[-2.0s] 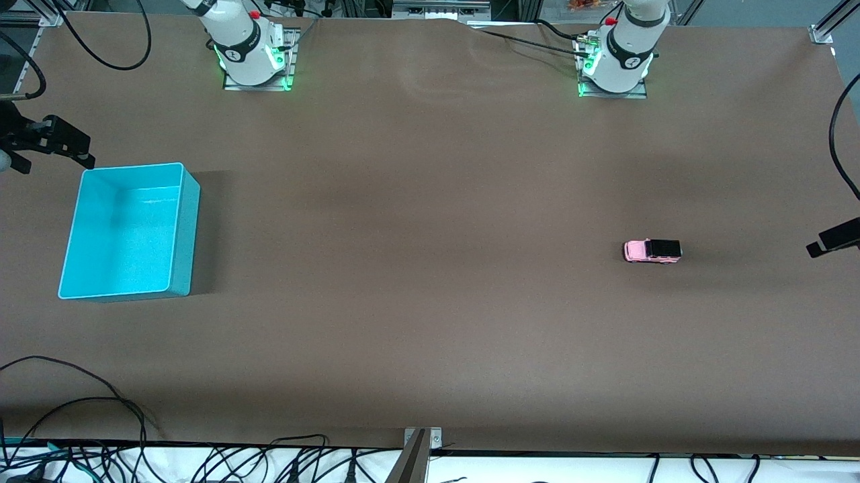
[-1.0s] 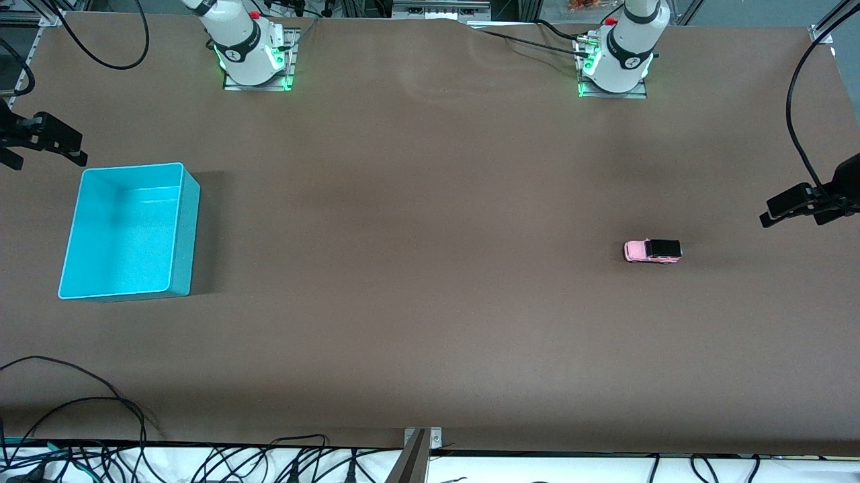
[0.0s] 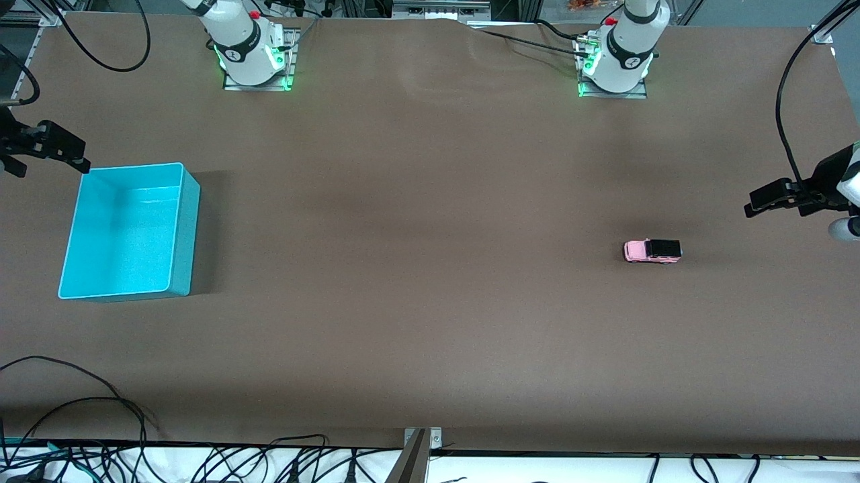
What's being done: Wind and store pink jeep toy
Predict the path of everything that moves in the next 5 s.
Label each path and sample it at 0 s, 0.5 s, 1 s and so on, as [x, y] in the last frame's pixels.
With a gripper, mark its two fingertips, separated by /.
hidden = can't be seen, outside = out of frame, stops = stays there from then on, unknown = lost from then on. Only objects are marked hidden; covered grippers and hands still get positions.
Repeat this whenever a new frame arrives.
robot's left gripper: [749, 211]/[798, 211] [737, 210]/[786, 210] [738, 208]/[786, 208] [736, 207]/[785, 207] stops

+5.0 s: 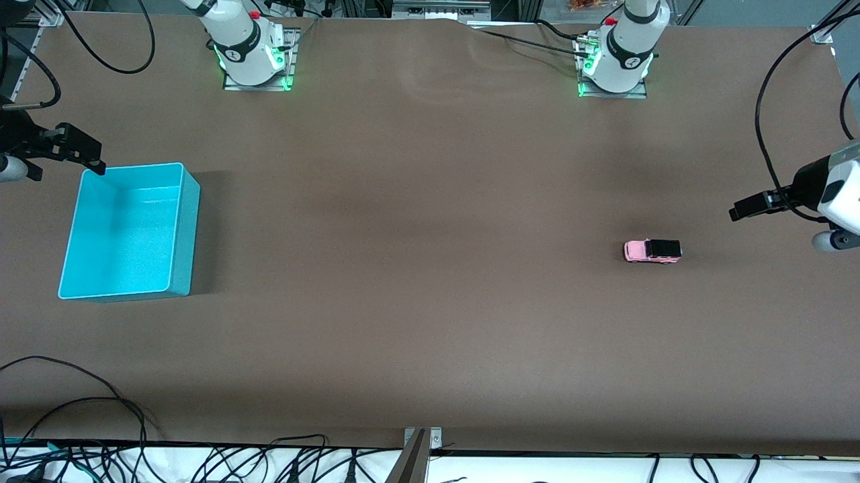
pink toy jeep: [653, 251] [653, 251] [653, 251] [653, 251] [653, 251] [653, 251] [653, 251] [644, 260] [627, 262] [606, 258] [585, 254]
robot's left gripper: [733, 215]/[778, 206] [724, 236]/[753, 203] [715, 261]/[722, 220] [693, 267]/[690, 229] [676, 265]/[671, 230] [664, 263]/[662, 228] [659, 264]/[657, 238] [661, 268]/[658, 250] [612, 270]/[610, 251] [575, 259]/[575, 241] [575, 259]/[575, 241]

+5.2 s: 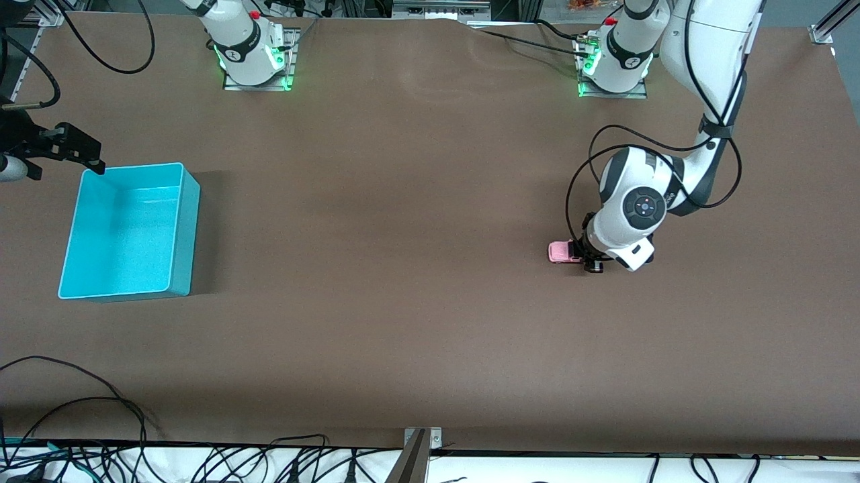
pink toy jeep: [576, 252] [615, 257] [653, 261] [667, 263] [658, 262] [591, 256] [524, 250] [456, 244] [350, 234] [251, 221] [221, 217]
robot's left gripper: [582, 261]/[581, 242] [620, 267]/[620, 249] [669, 271]/[668, 253] [677, 272]/[676, 254] [697, 284]/[696, 247] [717, 288]/[720, 248] [732, 277]/[762, 247] [744, 273]/[791, 260] [733, 266]/[779, 257] [730, 256]/[778, 249] [727, 252]/[776, 247]

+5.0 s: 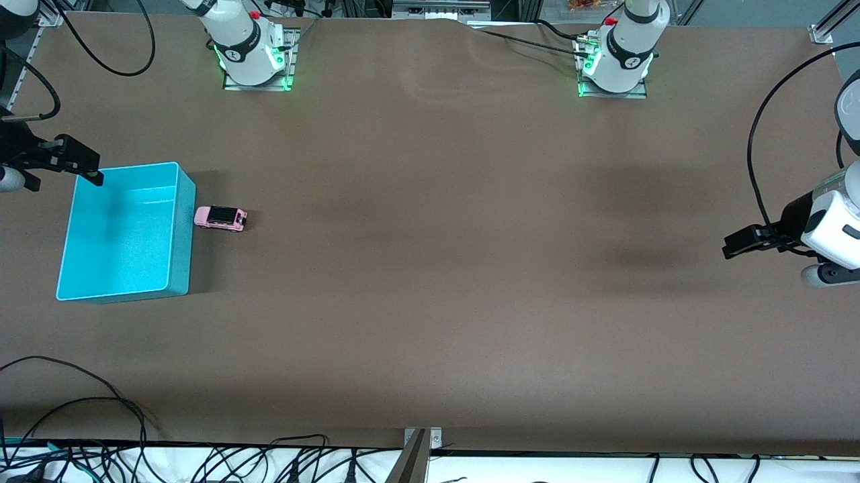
robot's right gripper: [40, 186]/[98, 181] [46, 189]/[104, 184] [65, 178]/[118, 177] [72, 174]/[124, 174] [89, 187]/[138, 186] [148, 203]/[192, 200] [173, 208]/[213, 205] [189, 199]/[226, 197] [204, 187]/[234, 201] [211, 189]/[229, 214] [220, 193]/[229, 222]

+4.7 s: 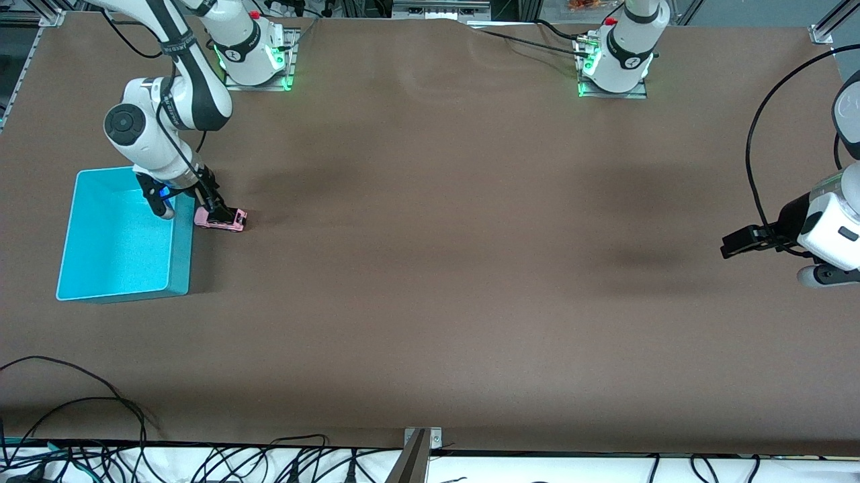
pink toy jeep: [220, 217] [216, 219] [215, 219] [214, 216] [216, 229] [215, 238] [207, 242] [171, 234] [127, 223] stops
robot's right gripper: [215, 190]/[229, 217] [220, 195]/[226, 225] [217, 196]/[221, 226] [209, 198]/[212, 225] [207, 210]/[209, 230] [217, 228]/[221, 248] [198, 234]/[212, 251] [125, 228]/[149, 236] [108, 219]/[133, 222] stops

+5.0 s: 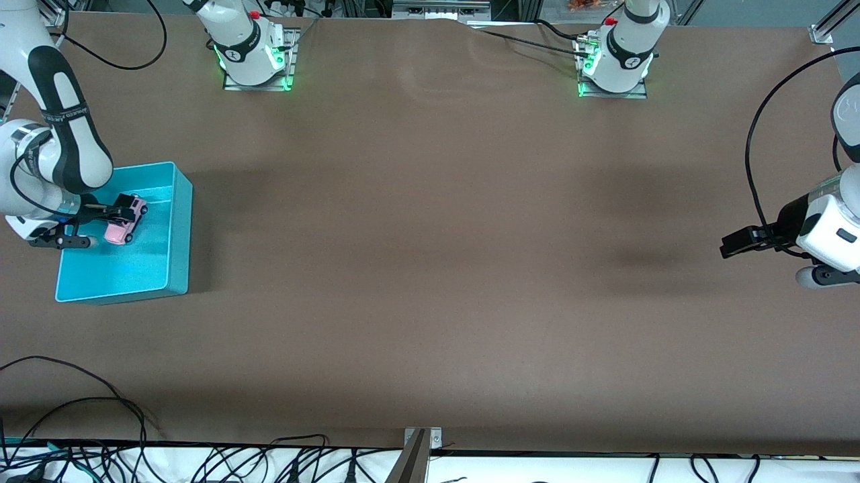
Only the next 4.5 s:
robot's right gripper: [109, 218]/[132, 218] [107, 223]/[138, 226] [75, 210]/[114, 214] [84, 202]/[126, 208] [76, 175]/[120, 182] [74, 142]/[123, 148] [72, 142]/[124, 141] [76, 140]/[127, 139] [79, 140]/[131, 139] unknown

